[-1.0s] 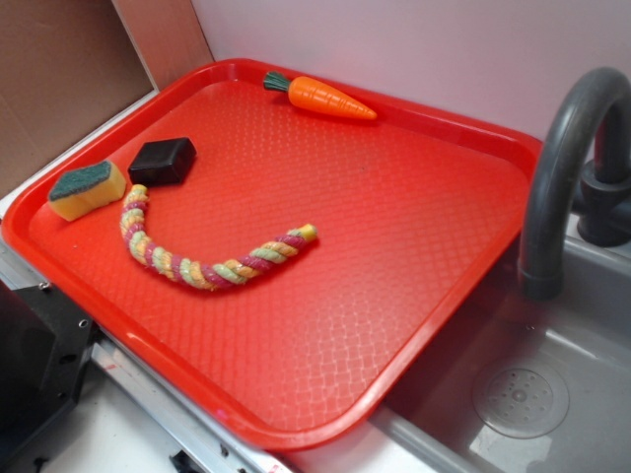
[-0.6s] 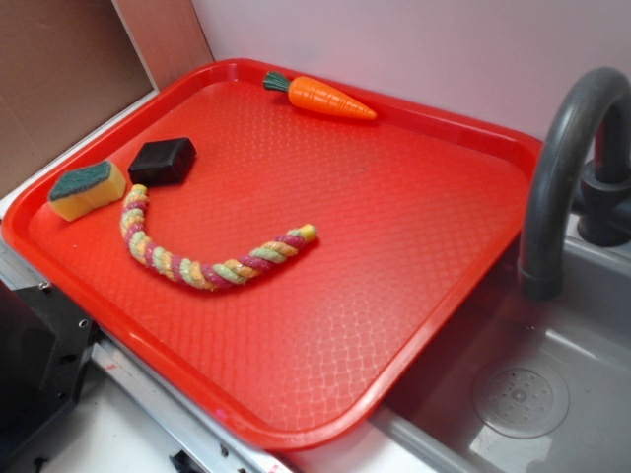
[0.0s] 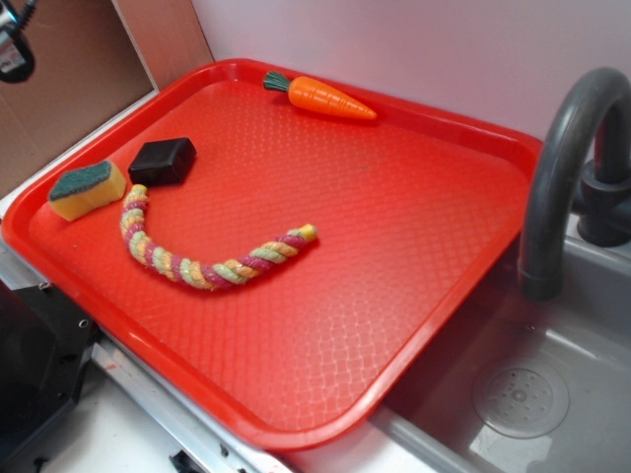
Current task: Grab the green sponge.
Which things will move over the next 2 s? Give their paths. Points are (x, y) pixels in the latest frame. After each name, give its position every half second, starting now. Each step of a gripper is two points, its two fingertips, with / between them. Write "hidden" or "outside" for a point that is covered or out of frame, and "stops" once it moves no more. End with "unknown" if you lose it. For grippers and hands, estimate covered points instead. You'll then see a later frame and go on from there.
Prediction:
robot's right gripper: (28, 32)/(44, 62) (66, 72)/(73, 107) (81, 117)/(88, 155) (89, 154)/(96, 194) (97, 182)/(106, 220)

